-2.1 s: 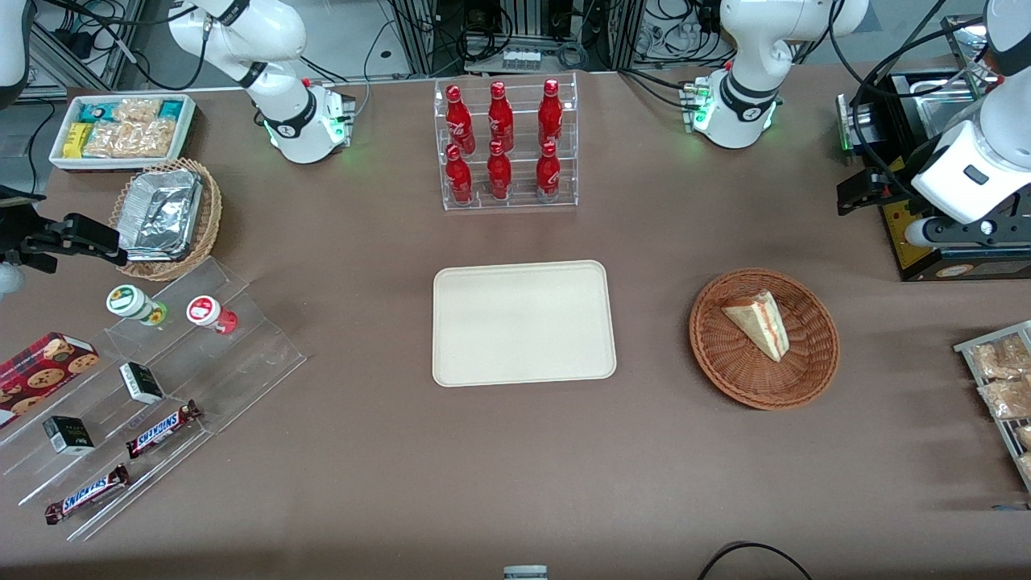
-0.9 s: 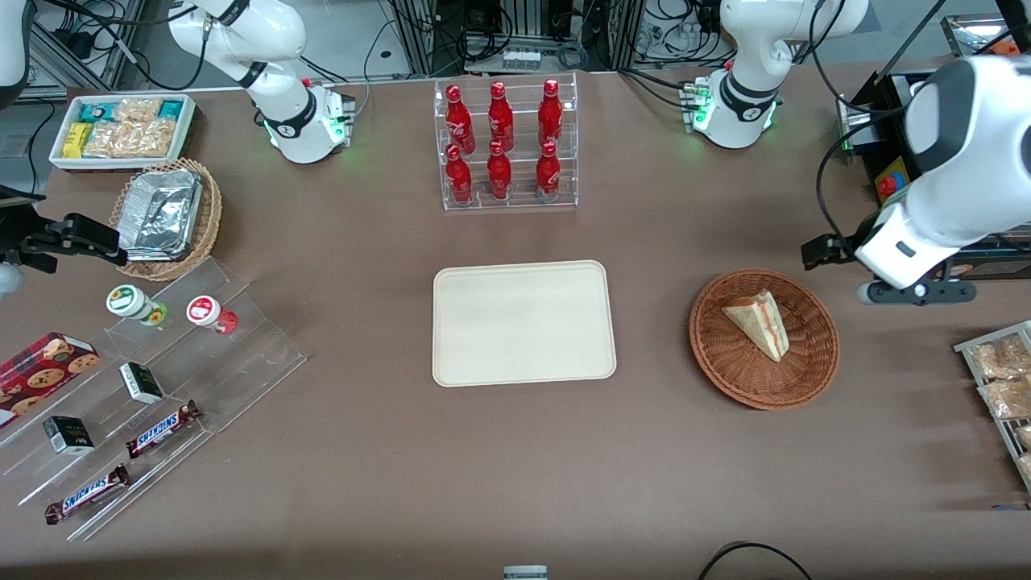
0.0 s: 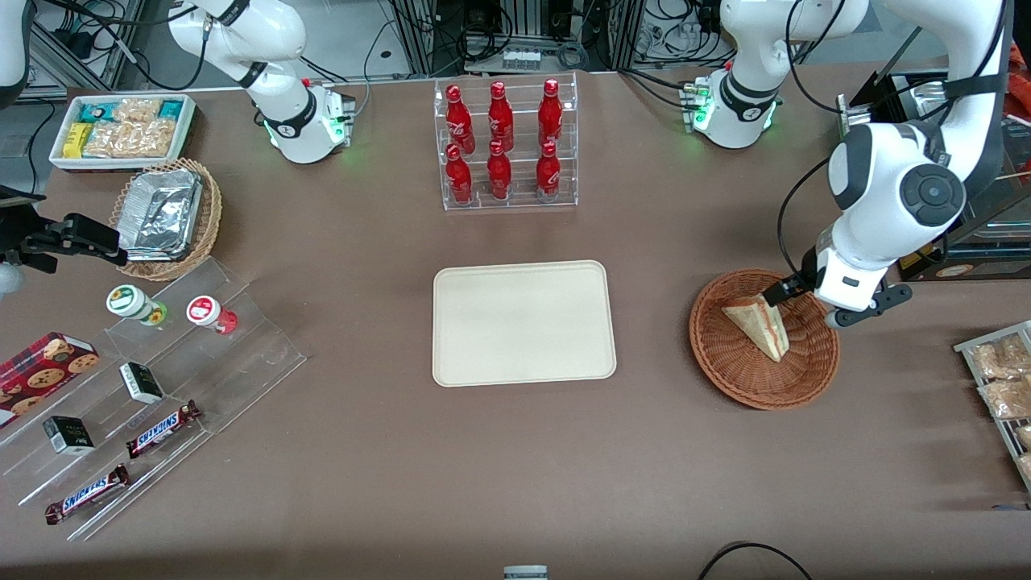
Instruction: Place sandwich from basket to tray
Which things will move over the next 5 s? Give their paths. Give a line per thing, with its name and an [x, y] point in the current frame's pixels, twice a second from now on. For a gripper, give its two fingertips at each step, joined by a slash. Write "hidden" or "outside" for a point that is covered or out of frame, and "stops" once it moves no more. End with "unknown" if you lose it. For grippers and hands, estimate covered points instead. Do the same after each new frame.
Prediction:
triangular sandwich: [759, 322] [759, 322] [759, 322] [759, 322] [760, 322] [765, 318] [718, 327] [644, 332] [585, 333] [550, 332] [532, 328]
gripper: [771, 303]/[812, 283] [762, 317]/[796, 290] [748, 319]/[781, 293] [742, 325]/[774, 300] [746, 319]/[763, 307] [767, 303]/[777, 297] [722, 304]/[731, 302] [639, 309]/[648, 309] [577, 312]/[586, 312] [549, 310]/[558, 310] [530, 308]/[538, 308]

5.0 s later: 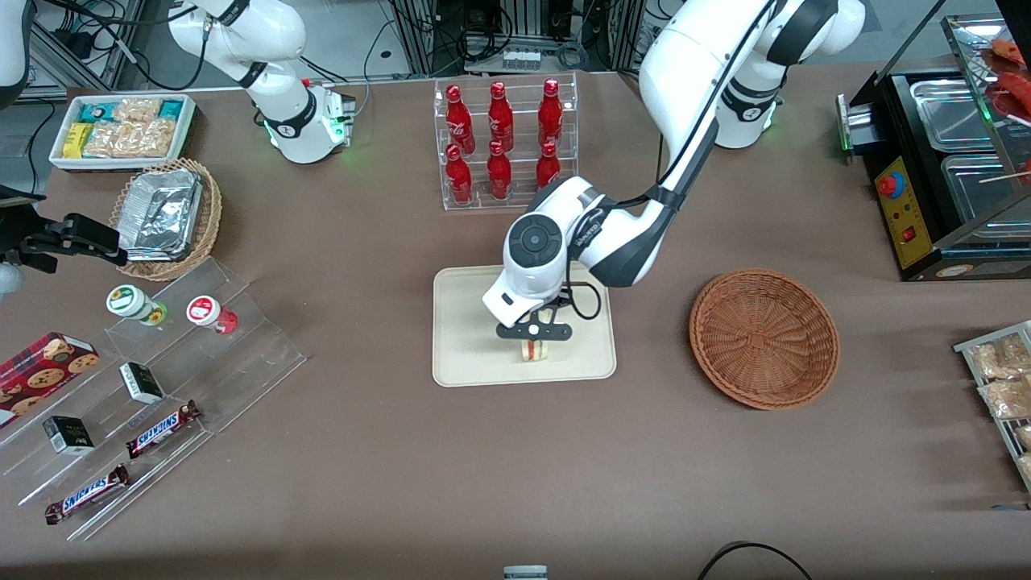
gripper: [531, 308]/[539, 308] [519, 306]/[527, 307] [519, 308]/[527, 308] [516, 305]/[524, 305] [517, 306]/[525, 306] [502, 308]/[537, 306] [494, 310]/[538, 308] [518, 309]/[567, 308] [579, 319]/[631, 317] [651, 304]/[704, 304] [706, 282]/[760, 281]

